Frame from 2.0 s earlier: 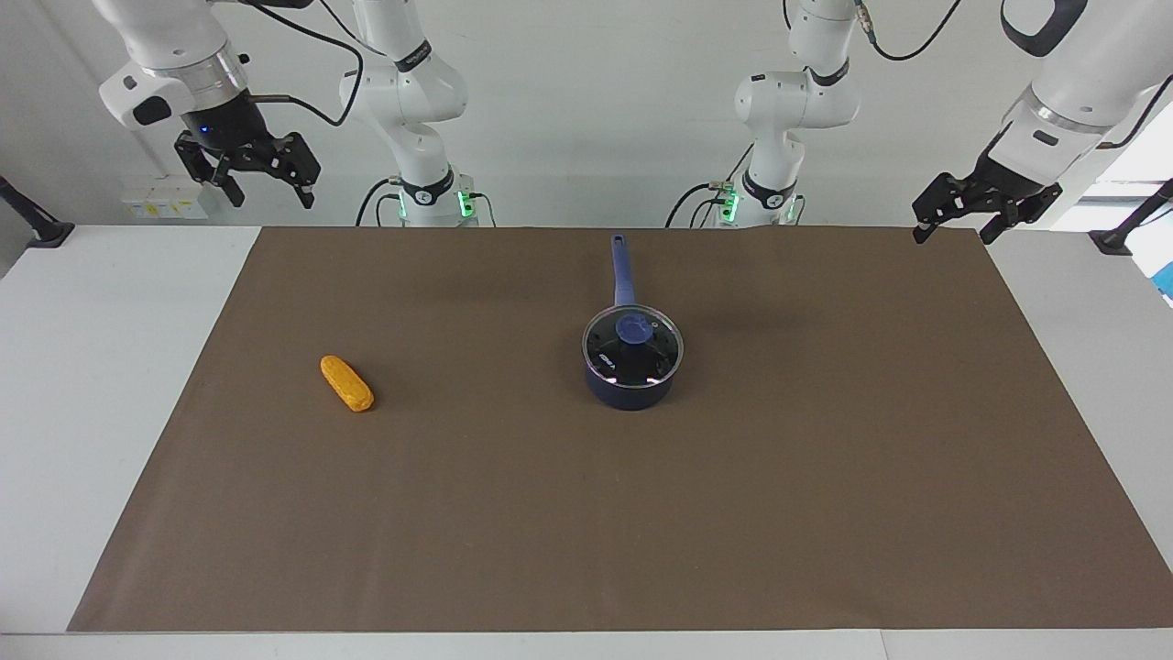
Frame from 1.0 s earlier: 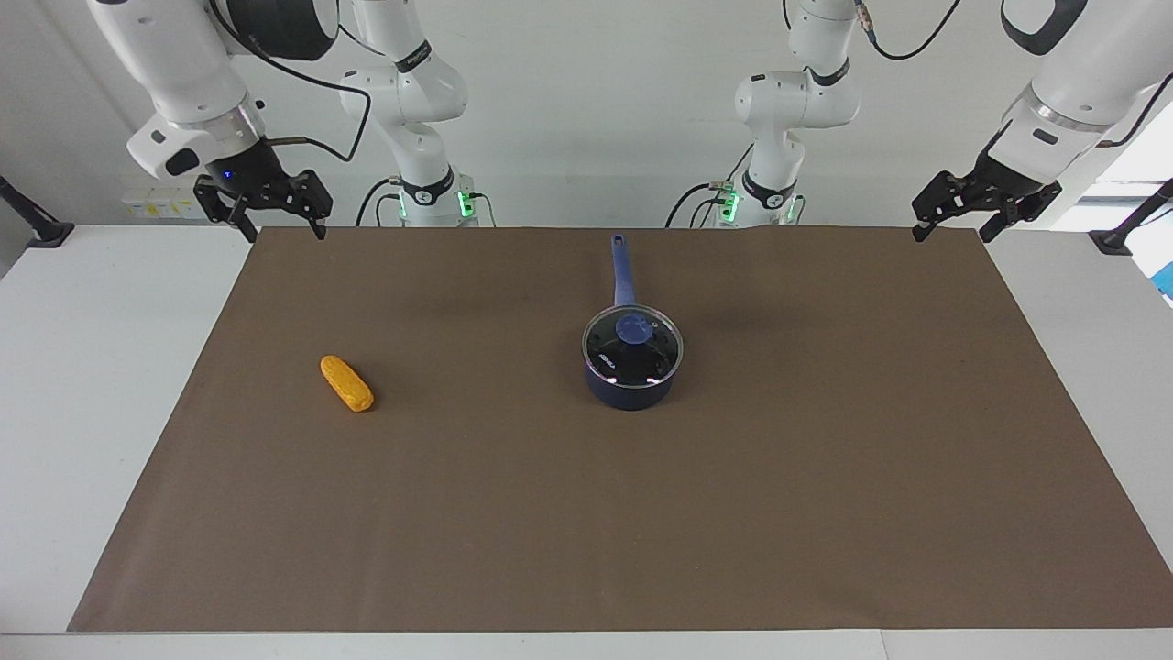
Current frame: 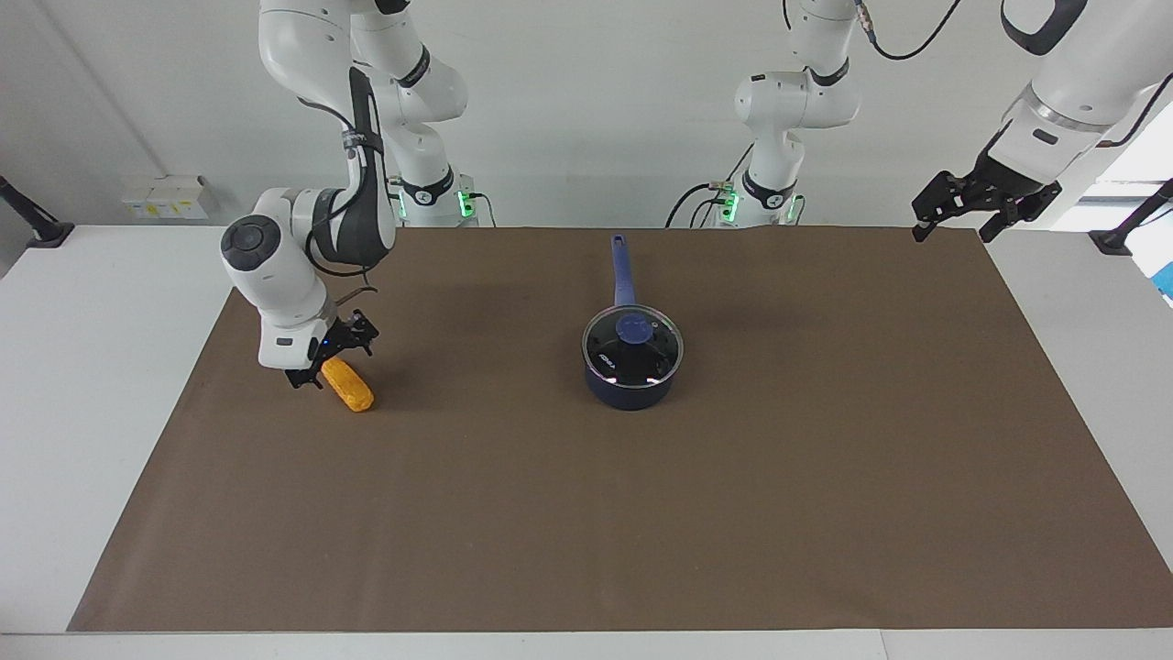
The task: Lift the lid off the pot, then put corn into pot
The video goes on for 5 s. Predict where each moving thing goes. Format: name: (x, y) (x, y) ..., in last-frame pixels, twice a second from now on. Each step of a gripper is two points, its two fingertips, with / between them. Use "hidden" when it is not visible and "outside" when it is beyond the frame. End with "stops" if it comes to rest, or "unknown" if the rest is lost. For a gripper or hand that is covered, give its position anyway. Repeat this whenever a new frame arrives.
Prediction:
yellow corn cob: (346, 383) (347, 384) (349, 384) (347, 378) (339, 366) (320, 333) (306, 299) (314, 289) (347, 287) (455, 306) (554, 331)
glass lid with blue knob: (632, 345) (632, 345) (632, 345) (632, 345) (632, 345) (632, 345) (632, 345) (634, 345) (663, 343) (738, 341) (809, 338)
robot's left gripper: (922, 237)/(984, 237) (922, 237)/(984, 237) (911, 236)/(974, 237) (808, 235)/(872, 241) (693, 284)/(751, 287) (622, 322)/(676, 320) (606, 333)/(656, 332) (623, 341)/(647, 340) (639, 336)/(664, 334) (728, 331)/(755, 328) (807, 336)/(833, 333)
robot's right gripper: (320, 384)/(365, 355) (327, 397)/(368, 366) (340, 391)/(359, 377) (330, 388)/(350, 378) (322, 374)/(346, 369) (317, 329)/(342, 326) (302, 286)/(328, 284) (310, 282)/(336, 281) (346, 280)/(372, 280) (445, 302)/(470, 302) (562, 330)/(584, 330)

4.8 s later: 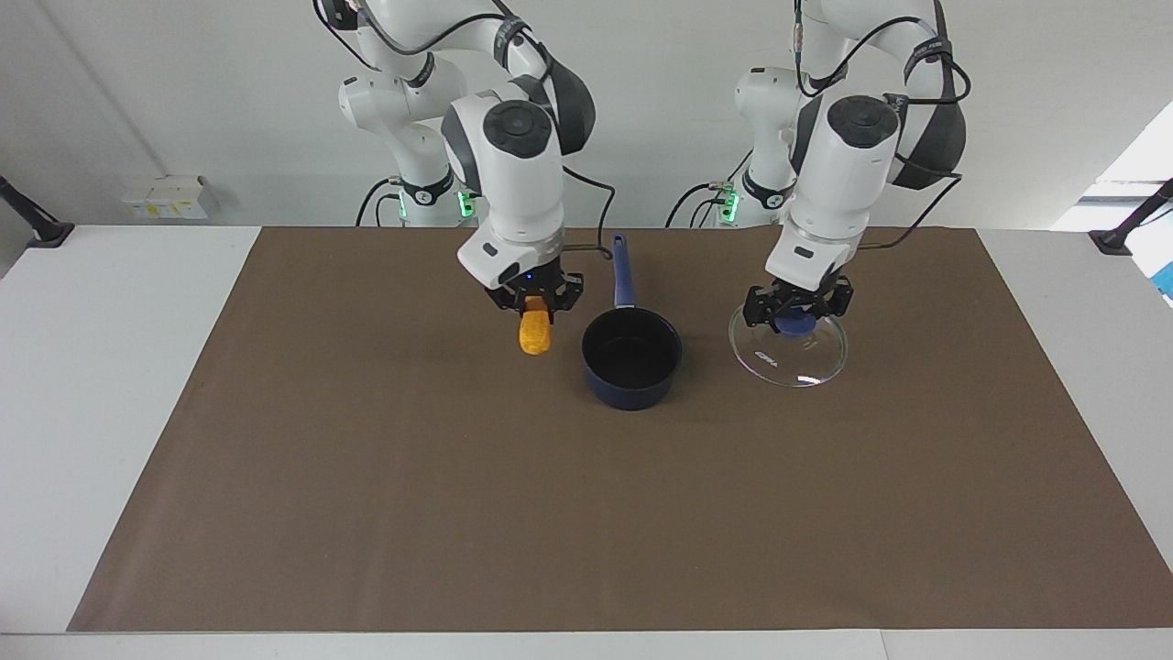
yellow corn cob: (533, 326) (582, 336) (624, 345) (629, 346) (628, 352) (630, 360) (638, 363) stops
glass lid with blue knob: (788, 343) (837, 331) (876, 323) (853, 337) (846, 344) stops
robot's left gripper: (776, 336)/(802, 333) (844, 332)/(869, 331) (868, 317)/(892, 318) (843, 332)/(865, 333) (835, 338)/(876, 339) (865, 335)/(916, 334) (890, 305)/(946, 305) (908, 254)/(968, 255) stops
robot's right gripper: (529, 321)/(552, 321) (592, 339)/(614, 339) (610, 340)/(631, 339) (617, 341)/(638, 341) (618, 348)/(638, 347) (626, 357)/(646, 356) (610, 357)/(656, 355) (551, 326)/(607, 329) (457, 297)/(515, 308) (382, 268)/(440, 284) (343, 261)/(406, 272)

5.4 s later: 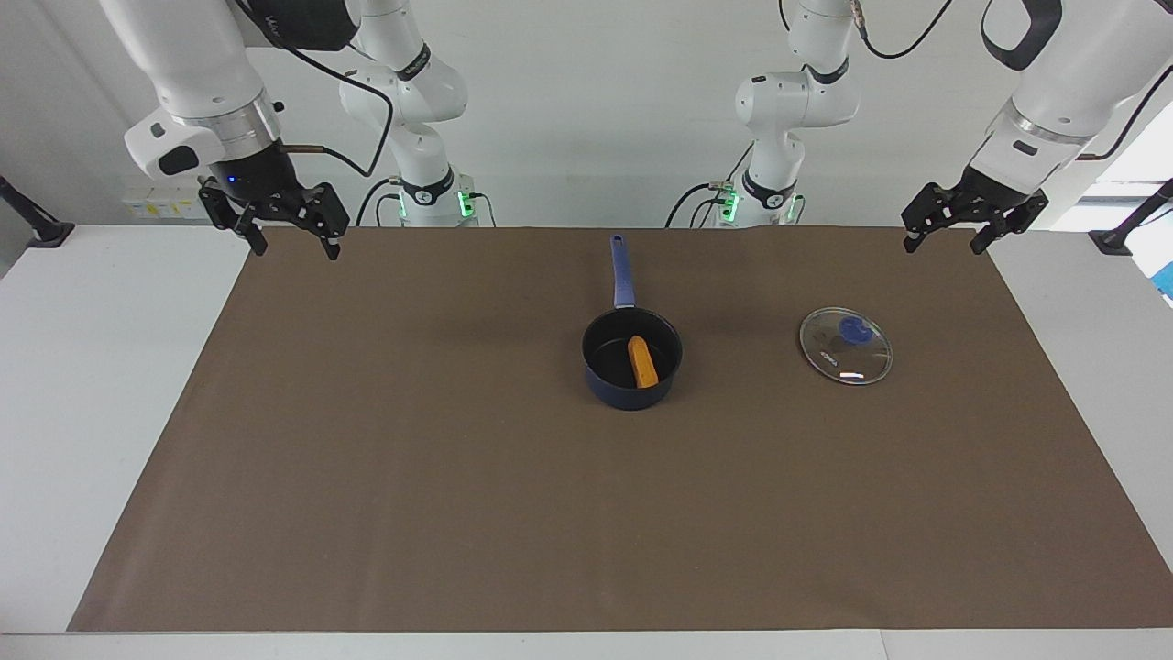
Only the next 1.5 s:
robot's right gripper: (266, 251)/(334, 255) (252, 248)/(321, 251) (243, 215)/(314, 218) (251, 207)/(321, 209)

